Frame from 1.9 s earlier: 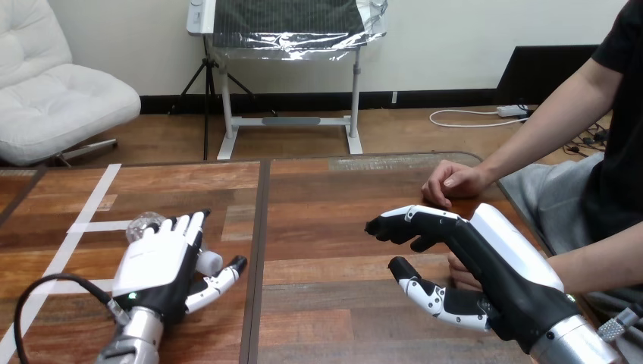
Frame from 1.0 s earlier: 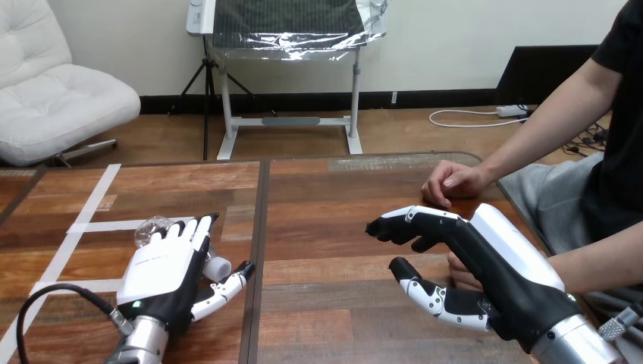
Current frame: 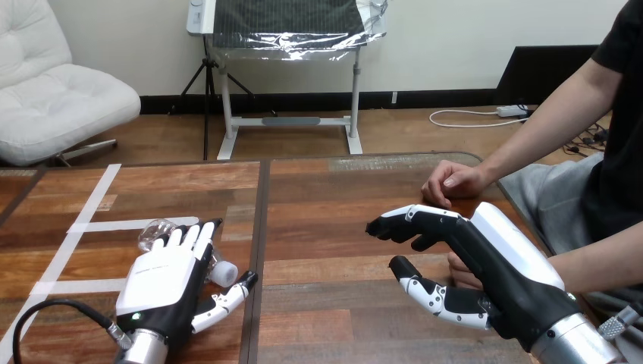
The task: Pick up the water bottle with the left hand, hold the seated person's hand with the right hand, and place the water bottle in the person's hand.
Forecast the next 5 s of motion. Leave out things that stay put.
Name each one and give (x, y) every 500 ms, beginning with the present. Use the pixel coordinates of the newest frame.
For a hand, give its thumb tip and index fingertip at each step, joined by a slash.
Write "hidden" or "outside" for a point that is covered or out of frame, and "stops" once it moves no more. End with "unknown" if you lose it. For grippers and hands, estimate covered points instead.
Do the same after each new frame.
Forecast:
clear water bottle with white cap: (185, 250) (189, 253) (194, 256) (196, 259) (199, 261) stops
left robot hand: (254, 276)/(220, 220) (258, 280)/(223, 223) (262, 286)/(227, 227) (265, 289)/(231, 230) (268, 295)/(235, 234) (270, 298)/(237, 235) (262, 294)/(235, 226) (243, 288)/(219, 213) (233, 277)/(218, 193) (216, 277)/(217, 187) (186, 285)/(208, 190)
right robot hand: (394, 260)/(367, 228) (394, 259)/(367, 228) (393, 258)/(366, 228) (392, 257)/(365, 227) (391, 255)/(364, 226) (390, 254)/(363, 225) (389, 255)/(361, 226) (383, 259)/(356, 229) stops

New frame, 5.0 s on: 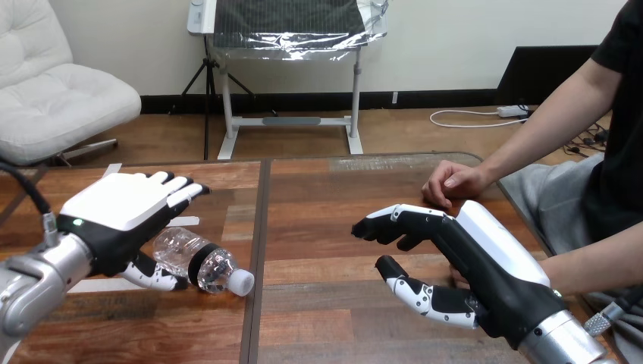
left robot hand: (186, 285)/(208, 190) (169, 303)/(214, 213) (168, 312)/(216, 237) (175, 315)/(219, 245) (181, 312)/(221, 247) (184, 310)/(220, 246) (184, 303)/(214, 242) (185, 296)/(209, 237) (185, 290)/(203, 233) (185, 290)/(200, 233) (185, 290)/(197, 232)
right robot hand: (381, 259)/(353, 230) (381, 259)/(353, 230) (381, 259)/(354, 231) (381, 261)/(354, 232) (381, 262)/(354, 232) (382, 264)/(355, 234) (385, 265)/(358, 235) (387, 267)/(361, 237) (390, 269)/(364, 238) (394, 271)/(368, 239) (396, 272)/(370, 239)

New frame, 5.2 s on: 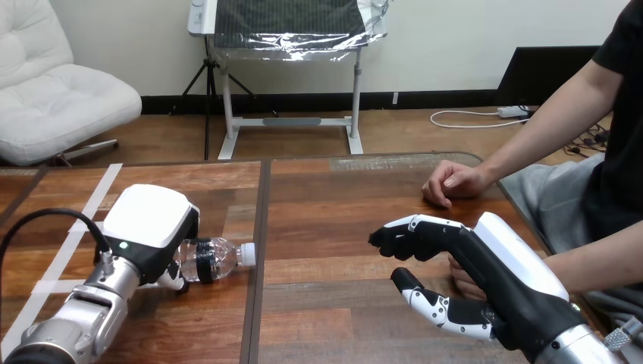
clear water bottle with white cap: (198, 260) (199, 259) (208, 254) (222, 245) (230, 234) (225, 211) (218, 206) (217, 216) (218, 219) (224, 213) (233, 211)
left robot hand: (185, 290)/(195, 232) (188, 289)/(193, 233) (206, 285)/(200, 235) (233, 275)/(215, 231) (250, 261)/(220, 220) (251, 236)/(211, 203) (249, 226)/(200, 196) (250, 234)/(197, 209) (252, 235)/(198, 212) (259, 230)/(203, 205) (267, 231)/(211, 201)
right robot hand: (396, 272)/(370, 239) (397, 272)/(371, 241) (397, 272)/(371, 241) (397, 271)/(370, 241) (396, 270)/(370, 240) (395, 268)/(370, 238) (395, 266)/(369, 236) (394, 266)/(369, 229) (403, 273)/(381, 217) (434, 286)/(419, 212) (474, 296)/(463, 215)

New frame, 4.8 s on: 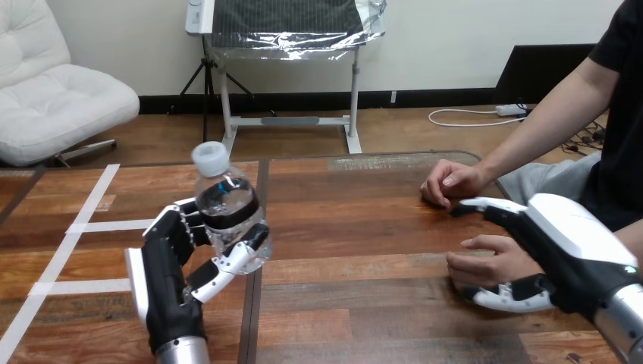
clear water bottle with white cap: (231, 210) (236, 213) (241, 216) (242, 214) (243, 214) (243, 217) (243, 219) (243, 221) (243, 223) (241, 227) (240, 229)
left robot hand: (265, 229)/(209, 200) (270, 233)/(214, 203) (275, 236)/(219, 205) (276, 235)/(220, 204) (276, 235)/(220, 204) (276, 237)/(221, 206) (276, 240)/(221, 208) (276, 242)/(221, 210) (276, 244)/(221, 212) (275, 248)/(219, 216) (274, 251)/(218, 219)
right robot hand: (462, 292)/(450, 212) (493, 302)/(482, 220) (523, 313)/(513, 228) (535, 316)/(520, 235) (546, 321)/(526, 243) (556, 324)/(533, 249) (567, 324)/(541, 254) (579, 325)/(550, 259) (586, 324)/(554, 261) stops

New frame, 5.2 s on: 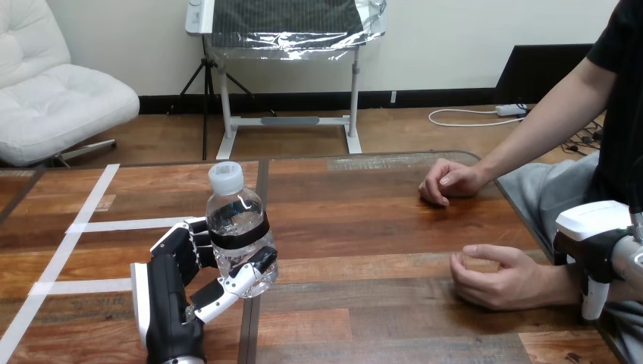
clear water bottle with white cap: (240, 230) (239, 231) (239, 232) (238, 232) (237, 233) (237, 234) (238, 235) (240, 236) (248, 233) (260, 225) (266, 219)
left robot hand: (274, 251)/(218, 220) (274, 252)/(217, 221) (273, 252)/(216, 221) (272, 253)/(216, 222) (272, 254)/(215, 223) (271, 255)/(215, 223) (272, 256)/(216, 224) (274, 256)/(219, 224) (281, 252)/(227, 219) (293, 246)/(238, 211) (299, 241)/(245, 205)
right robot hand: (588, 319)/(557, 259) (585, 314)/(555, 255) (583, 309)/(554, 250) (580, 304)/(553, 246) (575, 301)/(553, 243) (571, 300)/(552, 241) (569, 301)/(550, 241) (562, 299)/(546, 239) (552, 288)/(543, 224) (546, 271)/(540, 204) (541, 254)/(537, 185)
human hand (person's left) on the right: (463, 250)/(453, 256) (459, 249)/(450, 255) (454, 248)/(447, 254) (452, 247)/(446, 252) (454, 245)/(449, 248) (455, 245)/(450, 247) (456, 245)/(451, 248) (452, 240)/(447, 242) (446, 225)/(442, 227) (443, 198)/(437, 202) (440, 176)/(433, 182)

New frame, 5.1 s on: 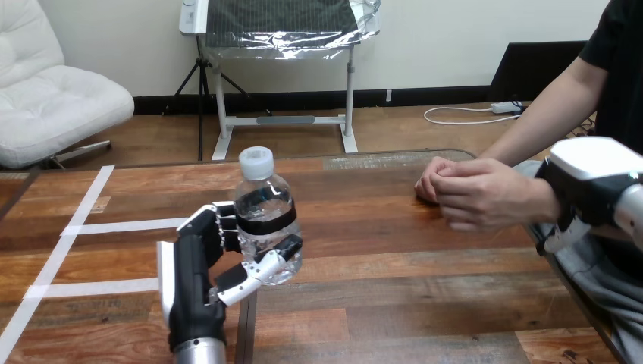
clear water bottle with white cap: (267, 218) (281, 220) (301, 215) (321, 210) (343, 205) (359, 204) (363, 209) (362, 214) (364, 216) (367, 216) (370, 215)
left robot hand: (300, 240)/(246, 204) (314, 244)/(262, 206) (332, 240)/(281, 199) (352, 237)/(303, 192) (372, 234)/(325, 185) (385, 236)/(342, 183) (387, 244)/(346, 188) (388, 248)/(346, 193) (388, 250)/(347, 194) stops
right robot hand: (541, 250)/(537, 181) (537, 237)/(532, 166) (530, 233)/(526, 159) (519, 231)/(515, 156) (508, 230)/(503, 154) (498, 230)/(492, 153) (490, 229)/(482, 152) (486, 229)/(478, 152) (487, 230)/(478, 154) (488, 233)/(480, 155) (488, 235)/(480, 158)
human hand (person's left) on the right: (439, 172)/(432, 178) (432, 162)/(420, 170) (424, 166)/(407, 182) (410, 166)/(401, 198) (394, 164)/(395, 216) (385, 159)/(387, 223) (385, 153)/(374, 219) (383, 153)/(364, 223) (384, 155)/(358, 222) (388, 157)/(358, 220) (391, 162)/(358, 225)

